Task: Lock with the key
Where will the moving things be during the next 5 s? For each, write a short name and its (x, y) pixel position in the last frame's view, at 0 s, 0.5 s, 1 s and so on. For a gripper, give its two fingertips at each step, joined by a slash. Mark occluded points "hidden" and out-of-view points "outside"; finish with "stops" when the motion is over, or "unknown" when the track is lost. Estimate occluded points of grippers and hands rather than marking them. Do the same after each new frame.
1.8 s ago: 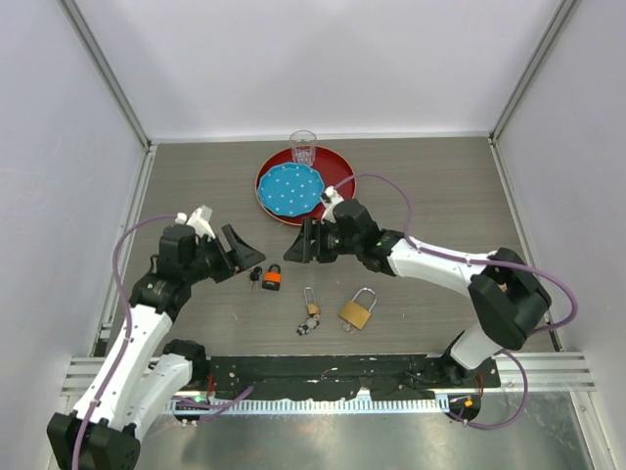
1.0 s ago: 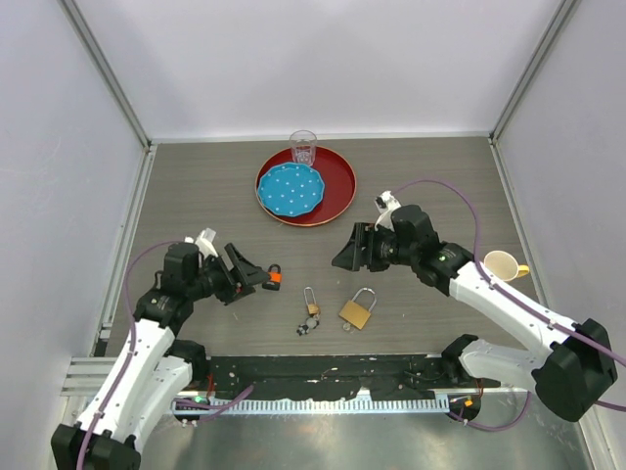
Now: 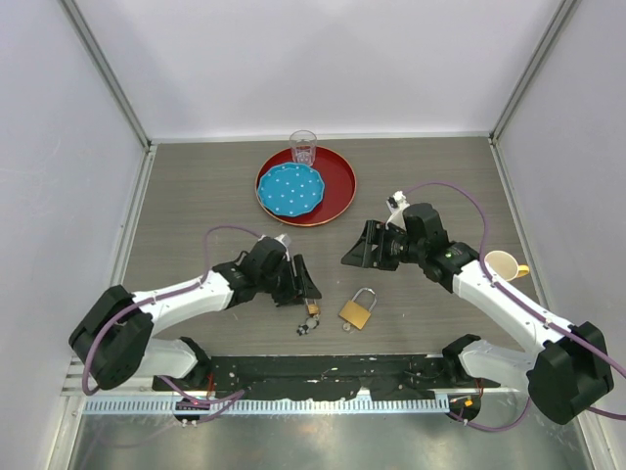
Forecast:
small brass padlock: (311, 303) (316, 303) (322, 303) (325, 303) (319, 299) (312, 286) (309, 284) (308, 284) (309, 281) (313, 272) (313, 267)
key with figurine keychain: (308, 325) (310, 325) (314, 324) (314, 323) (310, 319) (312, 307) (307, 306) (307, 306) (304, 304) (305, 298) (305, 294)
robot's left gripper: (303, 300)/(319, 294) (306, 304)/(320, 299) (308, 310)/(320, 306) (325, 306)/(326, 306) (314, 299)/(315, 299) (304, 288)/(305, 287) (304, 285)/(305, 285) (305, 286)/(305, 285) (302, 285)/(303, 285) (287, 272)/(308, 274) (306, 274)/(320, 277)
robot's right gripper: (344, 261)/(362, 263) (344, 264)/(362, 267) (345, 265)/(363, 268) (346, 266)/(363, 269) (344, 268)/(362, 271) (331, 265)/(344, 269) (309, 273)/(323, 276) (304, 273)/(310, 274) (304, 271)/(305, 272) (307, 259)/(308, 259) (310, 254)/(311, 255)

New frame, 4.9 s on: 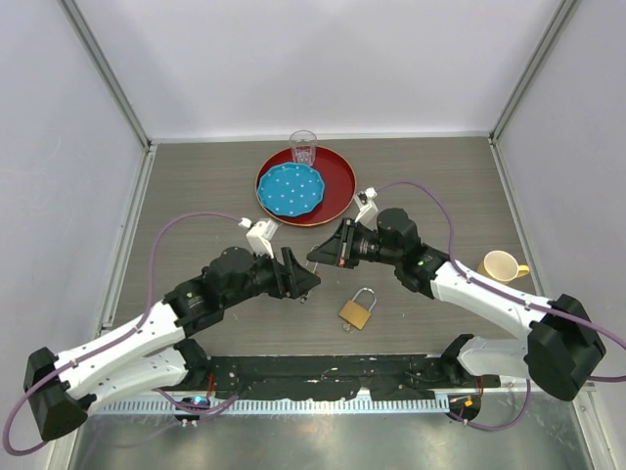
small brass padlock: (312, 268) (314, 264) (317, 261) (319, 257) (316, 263) (313, 270) (323, 277) (328, 278) (331, 278) (334, 280) (337, 278)
robot's left gripper: (302, 275)/(319, 278) (310, 266)/(322, 269) (318, 266)/(325, 268) (320, 267)/(321, 267) (310, 264)/(311, 264) (305, 276)/(307, 277) (318, 291)/(319, 291) (323, 284)/(324, 285) (323, 284)/(324, 285) (327, 289)/(327, 290) (331, 287)/(332, 288)
robot's right gripper: (309, 257)/(310, 257) (314, 248)/(315, 248) (317, 246)/(318, 247) (317, 245)/(318, 246) (339, 238)/(354, 245) (336, 254)/(342, 247) (338, 268)/(339, 258) (339, 271)/(340, 265) (340, 269)/(340, 267) stops

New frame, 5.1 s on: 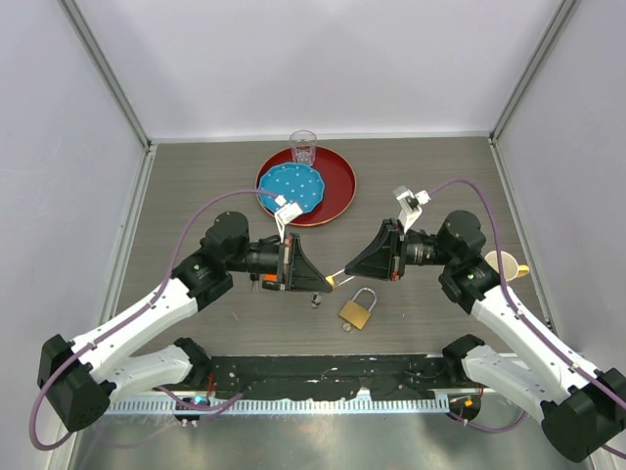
small brass padlock: (337, 278) (336, 276) (336, 273) (332, 260) (323, 252) (317, 245) (321, 243) (319, 242) (318, 240) stops
key with figurine keychain: (317, 299) (318, 297) (320, 298) (317, 289) (312, 284) (308, 279) (314, 275) (312, 276) (312, 270) (313, 265) (311, 262)
robot's left gripper: (332, 287)/(332, 288) (332, 284)/(333, 284) (334, 284)/(334, 284) (326, 273)/(327, 274) (313, 274)/(314, 274) (318, 257)/(318, 258) (324, 254)/(324, 254) (314, 254)/(322, 261) (286, 258)/(302, 269) (294, 263)/(314, 275) (302, 259)/(319, 273)
robot's right gripper: (345, 269)/(345, 267) (343, 266)/(343, 265) (334, 263)/(335, 262) (332, 227)/(344, 217) (349, 215)/(360, 219) (333, 233)/(335, 232) (314, 236)/(313, 234) (310, 236)/(310, 236) (310, 230)/(311, 230) stops

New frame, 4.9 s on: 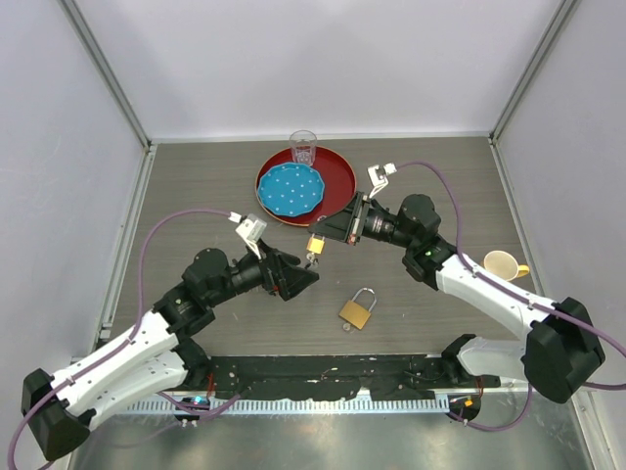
small brass padlock: (317, 238) (315, 237) (318, 235) (324, 228) (317, 248) (303, 281) (298, 279) stops
key with figurine keychain: (311, 262) (310, 262) (308, 268) (305, 280) (295, 276) (281, 269) (273, 270) (274, 271) (276, 272) (286, 267) hidden
robot's left gripper: (300, 260)/(318, 274) (311, 267)/(318, 273) (310, 280)/(310, 281) (307, 294)/(308, 295) (300, 288)/(300, 288) (286, 284)/(287, 284) (279, 284)/(279, 285) (279, 286)/(280, 286) (282, 289)/(282, 289) (286, 284)/(287, 284) (284, 275)/(285, 274)
robot's right gripper: (309, 228)/(310, 228) (308, 227)/(308, 227) (309, 226)/(309, 226) (317, 219)/(318, 219) (317, 231)/(318, 231) (295, 279)/(296, 280) (292, 275)/(293, 275) (290, 267)/(301, 268) (298, 261)/(314, 262) (319, 248)/(341, 249) (335, 261)/(359, 261)

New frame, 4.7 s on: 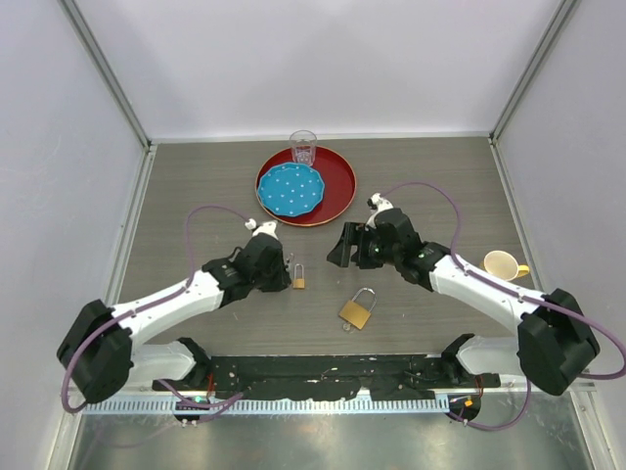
key with figurine keychain: (289, 264) hidden hidden (288, 277) stops
large brass padlock: (358, 309) (358, 309) (358, 309) (358, 309) (358, 309) (358, 309) (358, 309) (357, 309) (356, 308) (356, 307) (343, 295)
robot's left gripper: (287, 280)/(288, 280) (283, 275)/(285, 275) (274, 273)/(293, 272) (277, 265)/(302, 265) (297, 279)/(319, 283) (342, 277)/(358, 280) (352, 289)/(364, 291) (357, 294)/(365, 295) (364, 299)/(367, 299) (366, 301)/(367, 301) (362, 263)/(363, 264)
robot's right gripper: (329, 258)/(353, 258) (336, 263)/(360, 263) (335, 262)/(359, 262) (336, 263)/(360, 263) (370, 282)/(389, 290) (375, 307)/(386, 316) (374, 307)/(380, 311) (371, 306)/(373, 307) (371, 306)/(372, 307) (372, 287)/(375, 289) (369, 251)/(383, 259)

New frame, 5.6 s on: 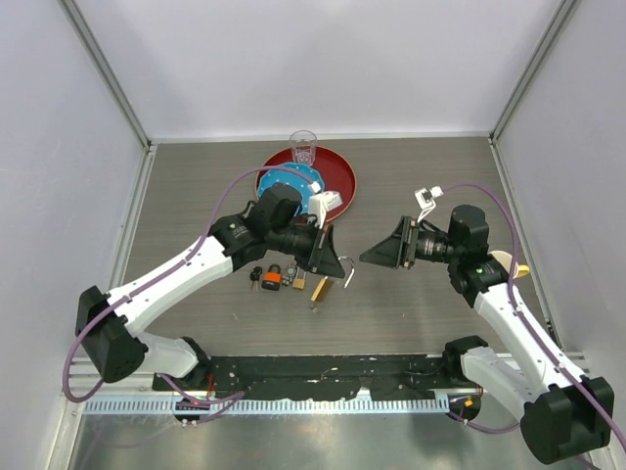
large brass padlock: (330, 281) (328, 287) (329, 289) (330, 284) (327, 267) (327, 258) (327, 265) (325, 272) (326, 277) stops
robot's left gripper: (343, 273)/(344, 274) (343, 280)/(344, 281) (342, 284)/(343, 284) (317, 263)/(333, 277) (292, 246)/(313, 264) (316, 244)/(333, 258) (329, 256)/(331, 258) (324, 264)/(326, 266) (326, 274)/(328, 276) (329, 273)/(331, 275) (317, 246)/(332, 264)
robot's right gripper: (361, 257)/(367, 256) (345, 272)/(347, 269) (341, 271)/(341, 271) (340, 268)/(340, 268) (341, 248)/(342, 249) (346, 238)/(346, 239) (347, 239)/(347, 240) (337, 246)/(339, 246) (334, 255)/(335, 253) (336, 271)/(336, 271) (334, 263)/(335, 263)

